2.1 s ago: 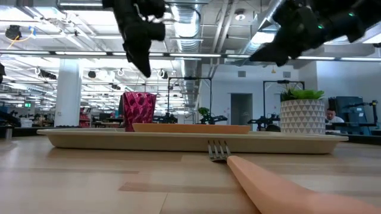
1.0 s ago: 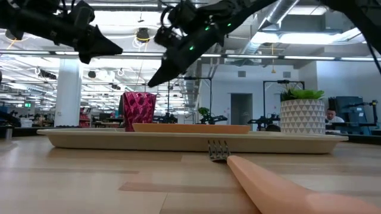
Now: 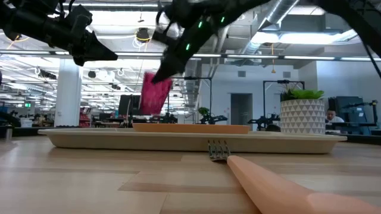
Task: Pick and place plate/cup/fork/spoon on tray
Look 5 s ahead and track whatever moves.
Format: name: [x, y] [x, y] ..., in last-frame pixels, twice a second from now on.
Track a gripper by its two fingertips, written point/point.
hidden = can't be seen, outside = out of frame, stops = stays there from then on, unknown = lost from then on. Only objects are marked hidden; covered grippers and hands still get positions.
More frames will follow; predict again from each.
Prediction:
magenta textured cup: [155, 94] [194, 102] [234, 111] [251, 115] [252, 116] stops
orange plate: [191, 130] [191, 130] [191, 130] [191, 130] [191, 130] [191, 130] [191, 130] [191, 130] [197, 130] [201, 130] [201, 130]
robot's left gripper: [117, 58]/[117, 57] [117, 58]/[117, 58] [120, 74]/[120, 73] [123, 79]/[123, 78] [123, 79]/[123, 79] [122, 84]/[122, 84] [128, 110]/[128, 110] [134, 129]/[134, 130] [143, 127]/[143, 127] [135, 122]/[135, 122] [130, 104]/[130, 104]
robot's right gripper: [157, 82]/[157, 82] [216, 63]/[216, 63] [245, 95]/[245, 95] [244, 101]/[245, 101] [247, 103]/[248, 103] [248, 87]/[250, 88] [261, 76]/[261, 76] [262, 78]/[262, 78] [262, 78]/[262, 78] [271, 75]/[271, 75] [368, 96]/[367, 97]

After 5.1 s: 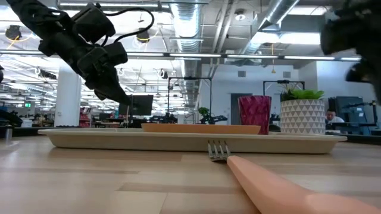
spoon with orange handle: hidden hidden hidden hidden hidden [323, 87] [250, 76] [186, 68] [165, 65] [163, 62] [162, 65]
robot's left gripper: [130, 104]/[130, 104] [129, 104]/[129, 104] [129, 105]/[129, 105] [129, 105]/[129, 105] [128, 105]/[128, 105] [128, 106]/[128, 105] [145, 85]/[145, 84] [153, 50]/[157, 48] [158, 63]/[164, 68] [161, 64]/[166, 68] [161, 69]/[163, 69]
robot's right gripper: outside outside outside outside outside [353, 104]/[353, 105] [253, 53]/[253, 53] [217, 61]/[217, 61] [198, 47]/[198, 47] [198, 44]/[198, 44] [198, 44]/[198, 44]

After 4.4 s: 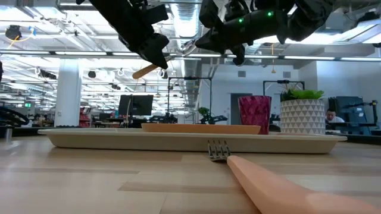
spoon with orange handle: [163, 61] [162, 64] [157, 69] [138, 83] [118, 97] [103, 109] [104, 117] [104, 126] [101, 127] [106, 130] [106, 131]
robot's left gripper: [160, 63]/[166, 68] [161, 67]/[162, 68] [158, 81]/[159, 81] [136, 102]/[136, 102] [118, 106]/[120, 105] [106, 119]/[107, 118] [106, 134]/[107, 133] [105, 139]/[108, 138] [105, 139]/[109, 137] [101, 140]/[111, 136] [98, 141]/[109, 137]
robot's right gripper: [198, 44]/[198, 44] [198, 43]/[198, 43] [197, 47]/[201, 51] [214, 58]/[216, 58] [218, 68]/[218, 69] [208, 46]/[208, 47] stops

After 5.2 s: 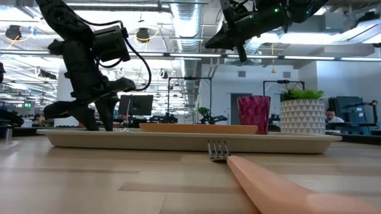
robot's left gripper: [100, 139]/[109, 136] [107, 130]/[115, 127] [114, 132]/[121, 128] [126, 128]/[126, 128] [121, 136]/[121, 136] [116, 136]/[116, 136] [132, 100]/[132, 100] [136, 78]/[136, 78] [165, 79]/[165, 79] [235, 110]/[238, 108] [202, 154]/[243, 145]
robot's right gripper: [207, 45]/[207, 45] [207, 45]/[207, 45] [206, 44]/[206, 44] [207, 44]/[207, 45] [207, 44]/[207, 45] [207, 44]/[207, 45] [208, 45]/[209, 45] [241, 45]/[241, 45] [275, 50]/[275, 51] [283, 43]/[283, 44] [281, 43]/[281, 43]

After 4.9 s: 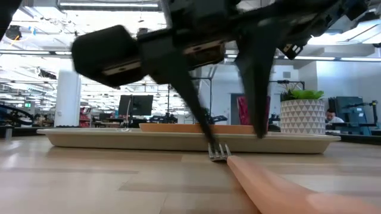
fork with peach handle: [279, 187] [279, 187] [271, 188] [228, 188] [168, 183] [51, 172] [44, 154] [48, 163] [42, 159] [37, 156] [37, 156]
robot's left gripper: [218, 152]/[256, 141] [212, 160]/[253, 150] [209, 178]/[232, 173] [214, 176]/[220, 175] [163, 157]/[169, 156] [53, 179]/[58, 179] [41, 156]/[44, 156] [65, 171]/[69, 171] [22, 148]/[49, 148] [46, 82]/[81, 70] [53, 130]/[85, 121]
robot's right gripper: [281, 43]/[281, 43] [281, 43]/[281, 43] [280, 42]/[280, 42] [279, 41]/[279, 42] [280, 42]/[279, 42] [280, 42]/[279, 42] [280, 41]/[279, 42] [278, 39]/[278, 40] [278, 39]/[277, 40] [274, 37]/[273, 37] [271, 37]/[271, 37]

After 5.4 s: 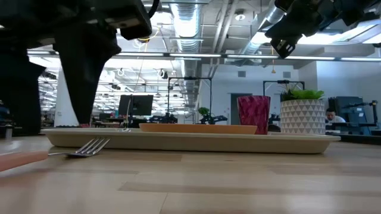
fork with peach handle: [37, 156] [37, 156] [38, 148] [39, 133] [50, 145] [55, 155] [55, 155] [54, 155] [54, 139] [61, 121] [90, 116]
robot's left gripper: [38, 134]/[82, 125] [28, 155]/[67, 151] [32, 168]/[58, 166] [59, 148]/[62, 148] [72, 73]/[72, 73] [58, 100]/[71, 93] [29, 148]/[48, 145] [18, 171]/[31, 174] [21, 167]/[22, 168] [54, 116]/[55, 115] [109, 72]/[110, 72]

